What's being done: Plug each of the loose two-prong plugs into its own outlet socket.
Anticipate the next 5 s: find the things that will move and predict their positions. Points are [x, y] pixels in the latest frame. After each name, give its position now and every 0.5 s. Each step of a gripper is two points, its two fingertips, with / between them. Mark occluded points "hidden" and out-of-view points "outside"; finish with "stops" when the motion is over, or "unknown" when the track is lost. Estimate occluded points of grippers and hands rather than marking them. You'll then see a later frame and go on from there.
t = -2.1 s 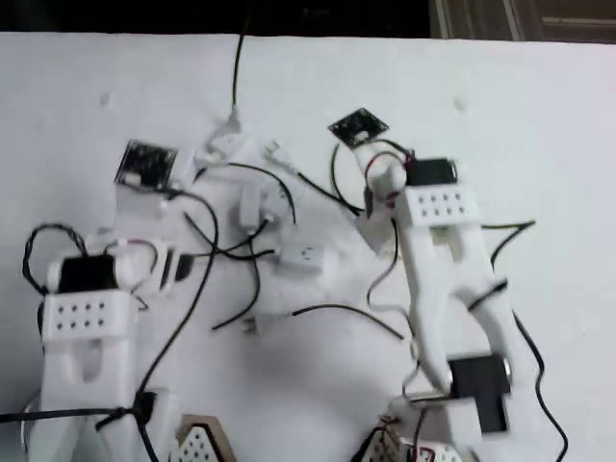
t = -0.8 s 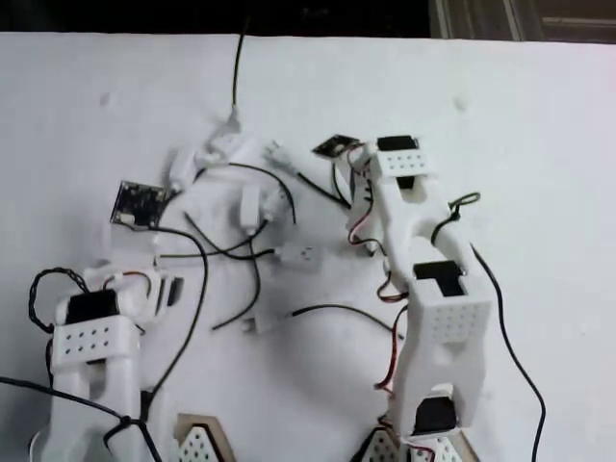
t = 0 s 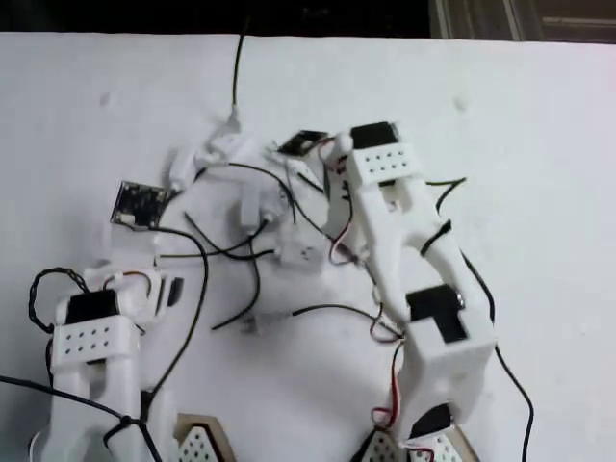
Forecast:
white two-prong plug with black cord: [343, 246] [295, 283] [295, 279] [298, 275] [300, 271] [303, 268] [322, 259] [321, 242] [304, 273] [280, 298] [253, 294]
left gripper: [146, 269]/[164, 273] [146, 269]/[164, 273] [147, 272]/[165, 276] [146, 273]/[163, 277] [144, 274]/[162, 278] [144, 274]/[162, 278] [144, 274]/[162, 278] [140, 261]/[155, 260] [175, 241]/[185, 240] [220, 252]/[227, 255] [235, 270]/[242, 275]
right gripper: [346, 262]/[362, 254] [300, 295]/[312, 283] [300, 294]/[312, 282] [304, 288]/[316, 277] [305, 283]/[319, 273] [307, 280]/[321, 271] [323, 273]/[336, 264] [327, 263]/[341, 254] [306, 295]/[319, 286] [276, 316]/[286, 305] [249, 308]/[257, 295]

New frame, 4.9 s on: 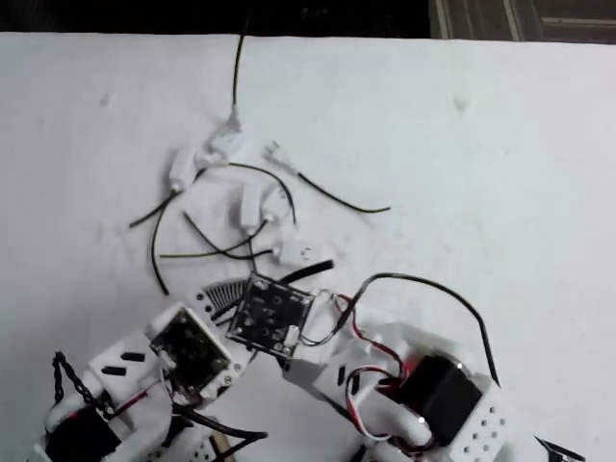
white two-prong plug with black cord: [248, 300] [273, 269] [294, 256] [314, 243] [335, 229] [329, 232] [323, 235] [318, 239] stops
white outlet socket with black cord: [250, 216] [250, 216] [250, 216] [250, 216] [250, 216] hidden hidden hidden hidden [197, 300] [197, 305]
white outlet socket with black cord: [272, 208] [272, 208] [272, 208] [272, 208] [272, 208] [272, 213] [271, 218] stops
left gripper: [245, 277]/[252, 283] [193, 239]/[201, 241] [207, 225]/[221, 230] [221, 211]/[242, 220] [235, 197]/[262, 210] [200, 173]/[223, 183] [166, 148]/[184, 156] [131, 123]/[144, 129] [157, 221]/[168, 230] [197, 282]/[209, 293] [203, 296]/[216, 307]
right gripper: [244, 314]/[252, 300] [266, 285]/[275, 273] [287, 272]/[297, 261] [308, 259]/[319, 249] [329, 246]/[341, 237] [323, 249]/[335, 239] [318, 252]/[329, 242] [312, 254]/[323, 244] stops

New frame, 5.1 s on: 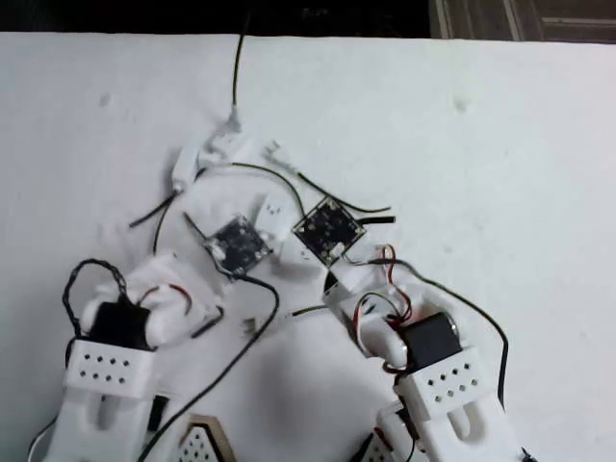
white two-prong plug with black cord: [318, 239] [318, 239] [317, 239] [317, 239] [317, 240] [317, 240] [317, 240] [303, 251] [272, 264] [235, 278] [217, 282]
white outlet socket with black cord: [197, 306] [192, 316] [218, 331] [218, 333] [219, 335] [218, 331] [211, 318] [204, 316] stops
left gripper: [202, 296]/[216, 308] [191, 302]/[204, 316] [212, 320]/[223, 334] [206, 318]/[223, 346] [206, 318]/[223, 350] [198, 314]/[216, 346] [197, 296]/[222, 326] [181, 286]/[208, 311] [131, 304]/[157, 316] [107, 315]/[132, 320] [106, 317]/[131, 322]
right gripper: [312, 254]/[323, 244] [312, 254]/[323, 244] [312, 255]/[323, 245] [312, 255]/[323, 245] [312, 256]/[323, 246] [312, 256]/[323, 246] [312, 256]/[323, 246] [296, 273]/[307, 263] [254, 281]/[266, 271] [219, 295]/[231, 284] [204, 298]/[216, 288]

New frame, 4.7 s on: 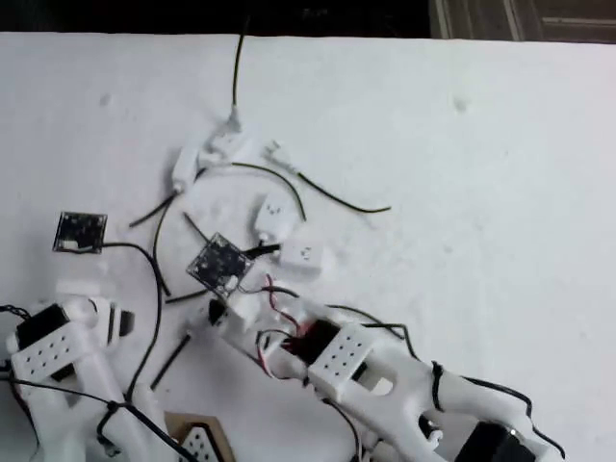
white two-prong plug with black cord: [219, 283] [216, 281] [212, 281] [219, 273] [215, 281] [220, 288] [229, 285] [229, 293] [239, 291] [237, 291] [241, 298]
white outlet socket with black cord: [203, 317] [203, 317] [203, 317] [203, 317] [206, 319] [214, 329] [222, 341] stops
white two-prong plug with black cord: [277, 320] [277, 320] [277, 320] [277, 320] [277, 320] [277, 320] [285, 326] stops
right gripper: [209, 302]/[220, 292] [201, 295]/[214, 285] [198, 294]/[211, 284] [206, 287]/[218, 277] [204, 295]/[217, 285] [213, 308]/[224, 297] [223, 321]/[235, 310] [225, 327]/[237, 316] [227, 325]/[244, 306] [225, 327]/[243, 308] [235, 325]/[252, 304]

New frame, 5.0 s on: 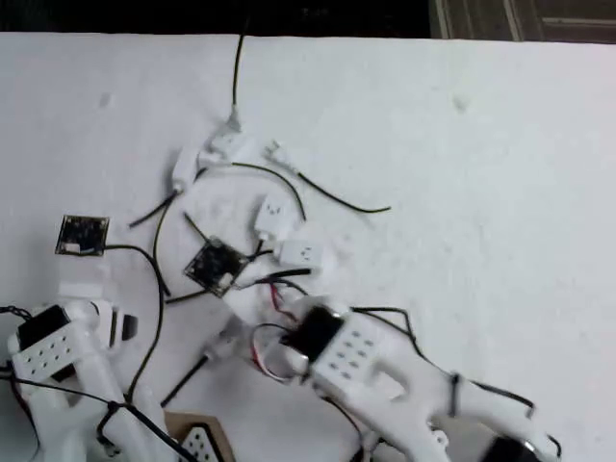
white two-prong plug with black cord: [241, 298] [242, 301] [242, 302] [240, 302] [232, 292] [201, 251] [185, 172] [214, 142] [241, 170] [250, 186] [250, 187]
white outlet socket with black cord: [221, 341] [222, 342] [223, 343] [219, 342] [210, 341] hidden hidden [192, 181] [200, 191] [203, 195] hidden
left gripper: [108, 319]/[134, 324] [146, 304]/[177, 323] [183, 298]/[218, 328] [208, 323]/[239, 353] [204, 321]/[222, 340] [183, 283]/[199, 296] [170, 201]/[185, 211] [181, 174]/[204, 186] [169, 170]/[197, 193] [175, 182]/[202, 211] [211, 225]/[241, 256]
right gripper: [235, 325]/[252, 304] [281, 284]/[299, 272] [318, 249]/[337, 245] [321, 246]/[340, 242] [321, 246]/[340, 242] [321, 246]/[340, 242] [321, 249]/[340, 244] [321, 249]/[340, 244] [320, 251]/[339, 246] [335, 245]/[355, 239] [356, 241]/[375, 235]

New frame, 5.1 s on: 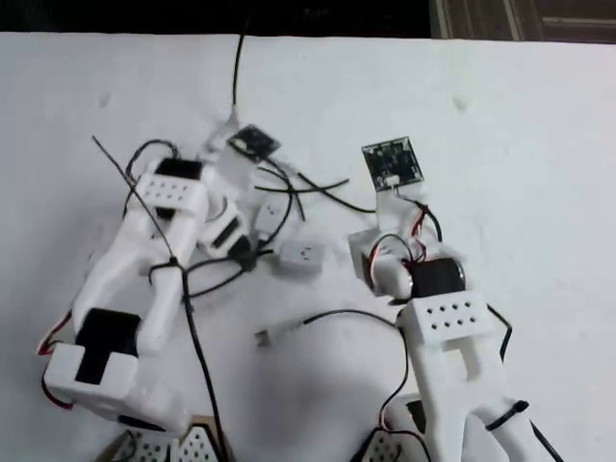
white outlet socket with black cord: [270, 222] [270, 222] [270, 225] [270, 228] [268, 229] [264, 229] [256, 231] [244, 231] hidden hidden hidden
left gripper: [219, 235]/[250, 266] [233, 258]/[258, 291] [226, 259]/[246, 283] [220, 260]/[234, 275] [222, 264]/[234, 277] [228, 271]/[241, 285] [231, 269]/[243, 283] [223, 243]/[233, 252] [216, 271]/[225, 281] [216, 285]/[239, 309] [217, 288]/[250, 316]

